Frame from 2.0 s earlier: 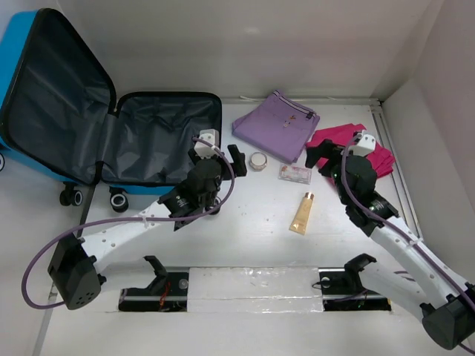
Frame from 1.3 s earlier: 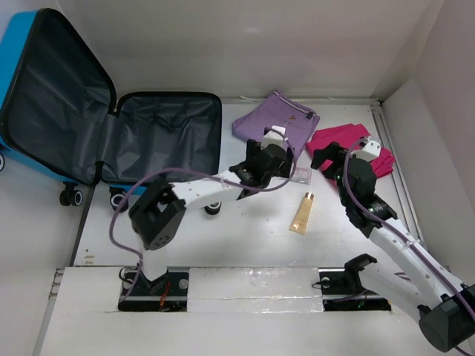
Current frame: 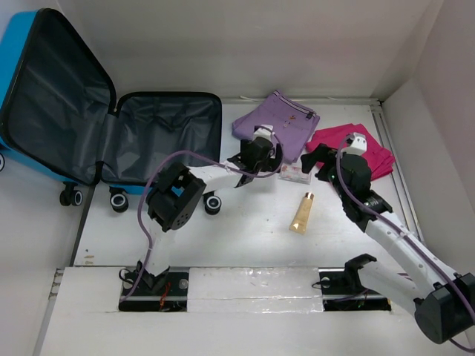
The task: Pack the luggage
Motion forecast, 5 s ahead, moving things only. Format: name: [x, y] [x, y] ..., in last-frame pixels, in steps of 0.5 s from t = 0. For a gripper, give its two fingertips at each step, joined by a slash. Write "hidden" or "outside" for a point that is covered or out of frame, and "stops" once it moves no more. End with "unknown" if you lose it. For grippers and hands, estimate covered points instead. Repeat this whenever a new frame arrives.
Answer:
gold cosmetic tube: [301, 214] [301, 214] [301, 214] [301, 214] [301, 214] [301, 214] [298, 211] [262, 192] [177, 139] [170, 132] [173, 137]
robot's left gripper: [254, 158]/[278, 162] [257, 156]/[281, 161] [257, 159]/[271, 162] [211, 115]/[228, 110] [163, 158]/[182, 141] [238, 161]/[265, 157] [229, 173]/[252, 173] [211, 169]/[233, 169] [204, 167]/[229, 165] [259, 174]/[285, 179] [269, 185]/[283, 187]
robot's right gripper: [304, 155]/[326, 161] [305, 154]/[327, 159] [306, 152]/[328, 158] [303, 154]/[325, 159] [300, 162]/[323, 168] [301, 198]/[319, 206] [294, 199]/[303, 203] [257, 175]/[264, 176] [212, 130]/[230, 134] [312, 159]/[312, 159] [308, 159]/[308, 159]

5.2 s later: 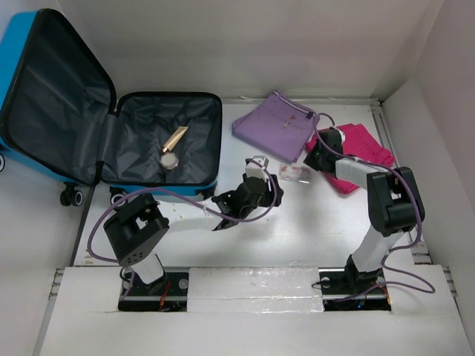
clear rectangular cosmetic case: [295, 174] [295, 174] [292, 186] [288, 207] [288, 208] hidden hidden hidden [274, 177] [263, 168] [237, 161]
robot's left gripper: [267, 189]/[282, 191] [257, 182]/[275, 182] [244, 191]/[265, 190] [246, 205]/[270, 206] [278, 199]/[303, 208] [274, 201]/[300, 207] [275, 196]/[301, 200] [272, 188]/[296, 191] [268, 189]/[285, 190] [254, 187]/[272, 188] [215, 147]/[233, 140]
robot's right gripper: [307, 161]/[307, 161] [304, 162]/[304, 162] [294, 174]/[294, 174] [276, 197]/[277, 198] [313, 149]/[330, 159] [318, 157]/[334, 166] [315, 161]/[331, 170] [312, 158]/[327, 166] [310, 162]/[324, 170] [309, 164]/[324, 171] [304, 166]/[318, 172]

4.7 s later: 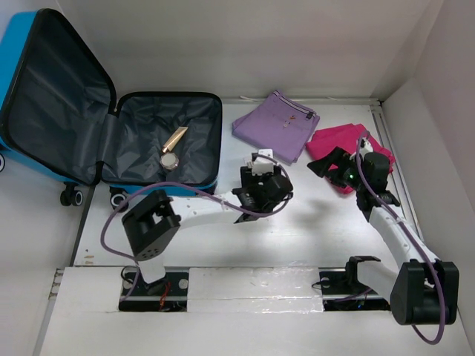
clear rectangular cosmetic case: [259, 162] [220, 160] [181, 157] [165, 156] [165, 156] [165, 156] hidden hidden hidden hidden hidden
folded purple garment: [277, 127] [277, 127] [277, 127] [277, 127] [278, 126] [279, 124] [262, 112] [184, 133] [179, 140] stops
folded pink garment: [349, 156] [349, 156] [349, 156] [349, 156] [349, 156] [349, 156] [349, 156] [349, 156] [349, 156] [347, 156] [325, 162]
robot's left gripper: [251, 177]/[270, 177] [180, 137]/[196, 126] [221, 139]/[247, 129] [258, 156]/[277, 143] [265, 147]/[270, 140] [264, 142]/[266, 141] [255, 89]/[257, 88] [149, 125]/[150, 124] [159, 128]/[174, 110] [270, 170]/[292, 168] [278, 172]/[297, 168]
robot's right gripper: [309, 164]/[323, 171] [297, 169]/[312, 175] [303, 168]/[306, 170] [311, 160]/[324, 165] [310, 162]/[323, 166] [309, 164]/[322, 168] [307, 162]/[320, 166] [305, 162]/[317, 166] [328, 159]/[345, 174] [359, 177]/[366, 189] [336, 179]/[336, 179]

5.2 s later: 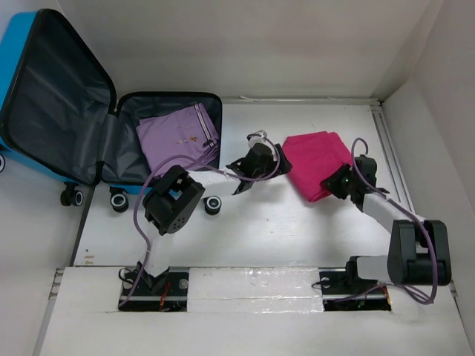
folded pink garment: [318, 164] [317, 165] [318, 164] [249, 131] [152, 118] stops
robot's left gripper: [272, 171]/[291, 166] [279, 173]/[295, 167] [289, 167]/[291, 166] [219, 92]/[221, 91] [142, 155]/[154, 137] [145, 138]/[164, 122] [140, 168]/[160, 149] [116, 164]/[132, 139] [78, 156]/[92, 129] [153, 162]/[165, 142] [155, 152]/[164, 136]
robot's right gripper: [322, 181]/[326, 185] [316, 169]/[331, 180] [319, 165]/[334, 174] [318, 168]/[334, 177] [311, 172]/[326, 179] [296, 179]/[309, 181] [278, 176]/[292, 173] [271, 184]/[281, 180] [261, 197]/[271, 190] [262, 194]/[273, 188] [258, 197]/[270, 192]

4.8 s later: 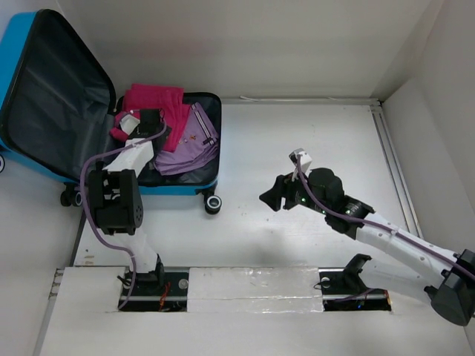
blue hard-shell suitcase: [108, 119] [108, 119] [108, 119] [108, 119] [108, 119] [108, 119] [107, 118] [111, 118] [138, 120] [149, 130] [154, 132]
folded purple garment: [179, 139] [179, 139] [179, 140] [179, 140] [179, 144] [180, 146] stops
folded pink garment: [151, 119] [151, 119] [151, 119] [151, 119] [152, 130] [152, 136] [152, 136] [152, 136] [153, 136] [151, 137] hidden
robot's left gripper: [154, 151]/[164, 133] [146, 152]/[157, 133] [140, 146]/[150, 129] [146, 147]/[148, 145] [144, 150]/[145, 149] [135, 162]/[149, 143] [52, 188]/[61, 161] [32, 172]/[41, 151] [86, 142]/[88, 140] [204, 174]/[227, 179] [171, 80]/[174, 79]
robot's right gripper: [259, 196]/[271, 190] [258, 197]/[269, 192] [257, 199]/[269, 193] [256, 199]/[268, 194] [256, 199]/[268, 194] [258, 197]/[270, 191] [259, 196]/[270, 190] [255, 201]/[265, 195] [255, 200]/[266, 194] [255, 189]/[267, 185] [260, 167]/[260, 167]

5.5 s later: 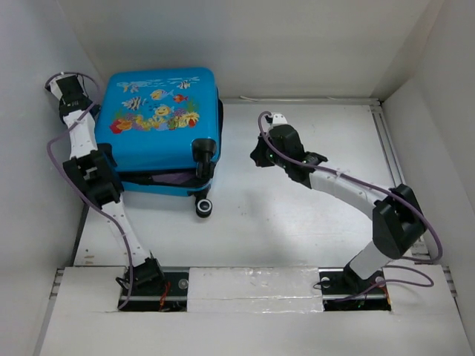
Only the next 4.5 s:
blue hard-shell suitcase: [160, 134] [191, 141] [225, 149] [247, 154] [249, 156] [251, 157] [253, 152] [254, 149] [254, 148] [252, 145]
folded purple garment: [177, 149] [205, 155] [237, 160] hidden hidden hidden hidden hidden hidden hidden
robot's left gripper: [91, 114]/[93, 112] [116, 121]/[117, 119] [164, 160]/[166, 158] [204, 194]/[209, 191] [173, 110]/[187, 96] [172, 128]/[184, 117] [185, 190]/[196, 180] [175, 172]/[186, 163] [164, 171]/[173, 160] [164, 97]/[176, 85]
robot's right gripper: [252, 154]/[252, 154] [259, 145]/[259, 145] [291, 142]/[291, 142] [301, 104]/[309, 105] [340, 142]/[340, 142] [309, 177]/[309, 177] [293, 108]/[298, 109] [303, 113]/[303, 113] [291, 195]/[291, 195] [313, 167]/[313, 167]

